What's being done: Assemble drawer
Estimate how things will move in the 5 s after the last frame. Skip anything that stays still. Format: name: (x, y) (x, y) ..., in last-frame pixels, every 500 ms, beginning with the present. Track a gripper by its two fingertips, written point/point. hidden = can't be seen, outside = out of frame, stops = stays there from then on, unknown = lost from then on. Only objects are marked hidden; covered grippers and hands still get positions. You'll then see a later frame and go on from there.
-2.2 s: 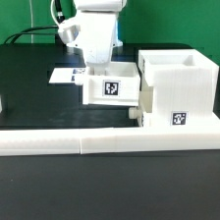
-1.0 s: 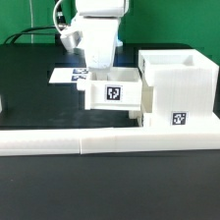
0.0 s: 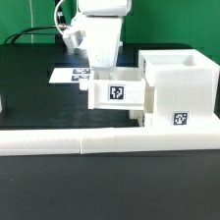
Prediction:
white drawer with knob: (116, 89) (117, 89) (119, 91) (119, 92) (122, 92) (124, 92) (125, 92) (125, 92) (125, 92) (127, 92) (129, 92)
gripper: (104, 85)/(104, 84) (104, 85)/(104, 84) (106, 85)/(106, 85) (105, 86)/(105, 85) (107, 86)/(107, 85) (109, 86)/(108, 85) (108, 87)/(108, 86) (107, 87)/(107, 86) (108, 87)/(108, 86) (110, 87)/(110, 86) (111, 87)/(111, 86)

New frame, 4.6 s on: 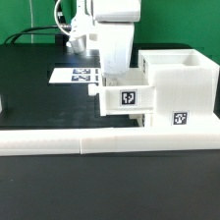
white drawer with knob: (127, 92) (129, 92) (129, 92) (128, 94) (128, 94) (128, 94) (128, 94) (129, 93) (132, 91) (135, 88) (134, 90)
gripper: (110, 87)/(110, 86) (112, 87)/(112, 86) (113, 88)/(113, 87) (112, 90)/(111, 84) (109, 80)/(108, 69) (87, 62)/(87, 52) (76, 85)/(74, 72) (78, 93)/(77, 79) (90, 93)/(90, 78) (93, 95)/(96, 79) (90, 96)/(87, 81)

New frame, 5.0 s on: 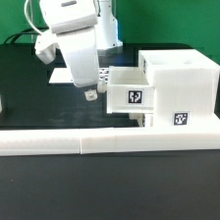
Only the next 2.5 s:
white drawer with knob: (134, 90) (134, 90) (139, 90) (159, 91) (164, 89) (153, 86)
white drawer housing: (180, 87) (180, 87) (180, 87) (179, 87) (170, 86) (159, 85)
white drawer with knob: (173, 113) (173, 113) (172, 113) (171, 113) (163, 112) (152, 109)
gripper: (90, 96)/(87, 81) (89, 97)/(86, 82) (103, 95)/(99, 80) (132, 103)/(127, 88) (119, 98)/(117, 84) (104, 91)/(104, 80)

